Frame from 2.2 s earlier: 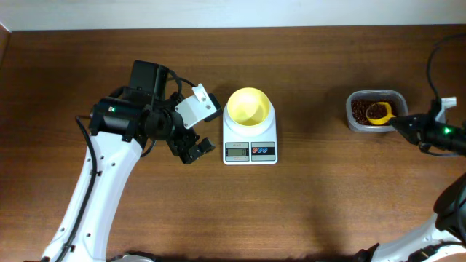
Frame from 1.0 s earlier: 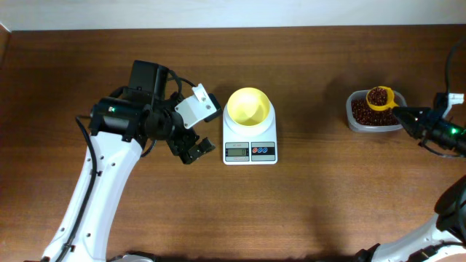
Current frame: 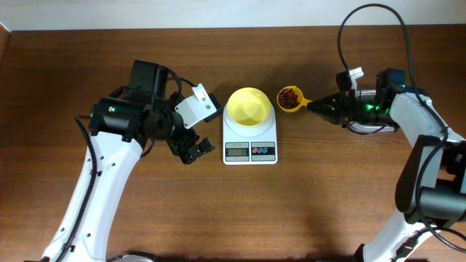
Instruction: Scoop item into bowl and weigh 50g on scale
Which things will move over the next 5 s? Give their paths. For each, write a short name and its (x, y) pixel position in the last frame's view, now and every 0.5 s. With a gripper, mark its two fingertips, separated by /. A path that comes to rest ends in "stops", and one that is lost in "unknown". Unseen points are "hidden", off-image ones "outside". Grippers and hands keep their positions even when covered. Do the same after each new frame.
yellow measuring scoop: (301, 102) (285, 95) (273, 92) (270, 91) (271, 91) (271, 90) (271, 90) (271, 89) (270, 85) stops
robot's right gripper: (309, 106)/(309, 106) (285, 99)/(285, 99) (276, 97)/(276, 97) (276, 97)/(276, 96) (277, 96)/(277, 96) (278, 95)/(278, 95) (277, 95)/(277, 95) (277, 94)/(277, 94) (277, 91)/(277, 91) stops

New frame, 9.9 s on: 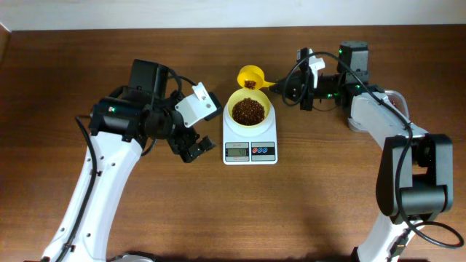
yellow measuring scoop: (264, 82) (264, 80) (264, 79) (263, 78) (263, 75) (263, 71) (263, 69) (301, 32) (368, 22) (392, 54) (384, 93)
robot's right gripper: (271, 87)/(271, 87) (271, 85)/(271, 85) (271, 85)/(271, 85) (271, 84)/(271, 84) (271, 80)/(271, 80) (271, 75)/(271, 75) (272, 73)/(272, 73) (279, 52)/(279, 52) (373, 34)/(373, 34) (408, 76)/(408, 76) (385, 111)/(385, 111)

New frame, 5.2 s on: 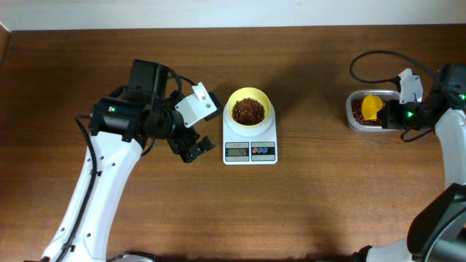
yellow measuring scoop: (381, 109) (385, 112) (369, 111) (321, 105) (273, 98) (271, 98) (267, 100) (267, 94) (265, 93) stops
robot's right gripper: (379, 115)/(379, 115) (371, 118)/(371, 118) (387, 118)/(387, 118) (363, 104)/(363, 104) (279, 104)/(279, 104) (279, 102)/(279, 102) (269, 103)/(269, 103) (270, 99)/(270, 99) (267, 99)/(267, 99) stops

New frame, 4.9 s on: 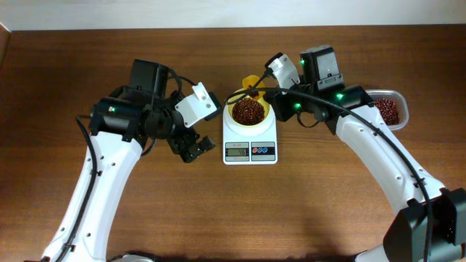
yellow measuring scoop: (263, 90) (262, 90) (261, 90) (261, 90) (261, 91) (262, 93) (263, 93) (262, 93) (262, 100) stops
robot's right gripper: (265, 97)/(266, 97) (264, 97)/(264, 97) (263, 96)/(263, 96) (265, 96)/(266, 96) (260, 98)/(260, 98) (264, 99)/(264, 99) (267, 100)/(267, 100) (264, 100)/(264, 100) (262, 105)/(262, 105) stops

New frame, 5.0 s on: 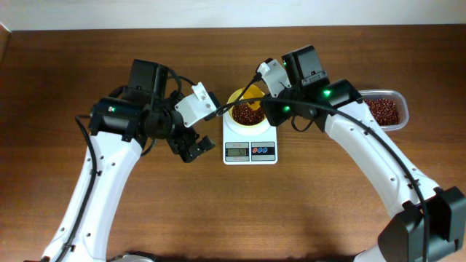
yellow measuring scoop: (262, 100) (258, 98) (358, 87) hidden (416, 89) (339, 183) (345, 192) (351, 202) stops
robot's right gripper: (262, 105)/(262, 105) (260, 102)/(260, 102) (355, 92)/(355, 92) (392, 104)/(392, 104) (410, 105)/(410, 105) (336, 184)/(336, 184) (328, 190)/(357, 210) (347, 171)/(377, 192) (351, 109)/(389, 125) (348, 119)/(386, 134) (348, 119)/(386, 134)

